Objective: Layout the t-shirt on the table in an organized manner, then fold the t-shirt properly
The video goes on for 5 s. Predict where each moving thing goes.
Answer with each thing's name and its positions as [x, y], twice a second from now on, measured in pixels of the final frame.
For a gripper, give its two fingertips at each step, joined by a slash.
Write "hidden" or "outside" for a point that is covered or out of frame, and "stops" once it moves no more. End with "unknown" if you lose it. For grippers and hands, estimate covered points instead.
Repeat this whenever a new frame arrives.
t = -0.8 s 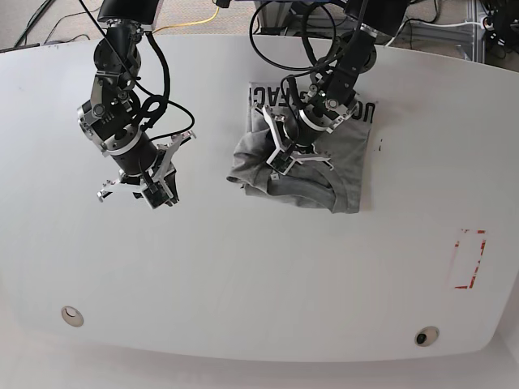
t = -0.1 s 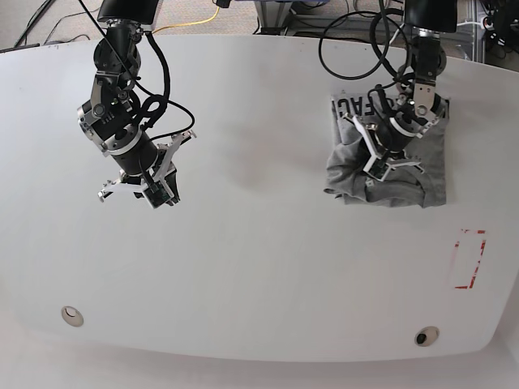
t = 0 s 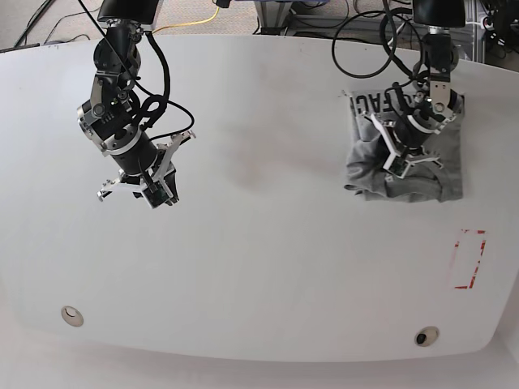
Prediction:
grey printed t-shirt: [406, 146] [443, 138] [472, 132] [472, 132] [476, 132] [491, 131] [491, 131] [492, 131] [507, 133] stops
robot's left gripper: [382, 171]/[379, 169] [448, 177]/[445, 176] [420, 177]/[416, 175] [402, 137]/[399, 135] [448, 136]/[445, 135] [473, 124]/[470, 122] [440, 122]/[436, 120] [442, 114]/[439, 112] [476, 105]/[473, 104] [462, 118]/[459, 117] [409, 177]/[405, 176]
robot's right gripper: [172, 202]/[170, 203] [173, 202]/[170, 203] [172, 203]/[170, 205] [173, 207]/[171, 209] [173, 208]/[170, 210] [173, 208]/[170, 210] [173, 208]/[170, 210] [172, 208]/[170, 210] [172, 208]/[170, 210] [174, 206]/[172, 208] [219, 203]/[217, 205]

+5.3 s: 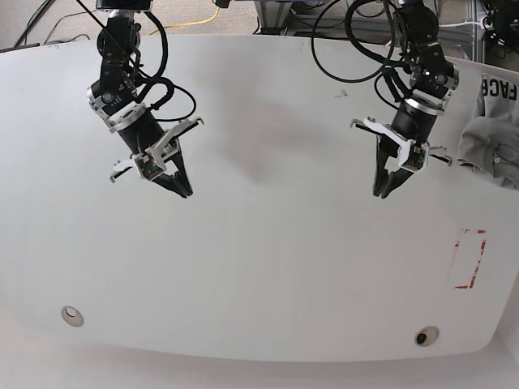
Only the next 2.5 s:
robot's left gripper: [387, 196]/[383, 194] [379, 144]/[375, 143] [400, 75]/[396, 74] [376, 14]/[372, 12] outside outside
robot's right gripper: [188, 198]/[186, 200] [157, 137]/[155, 138] [155, 57]/[153, 58] outside outside outside

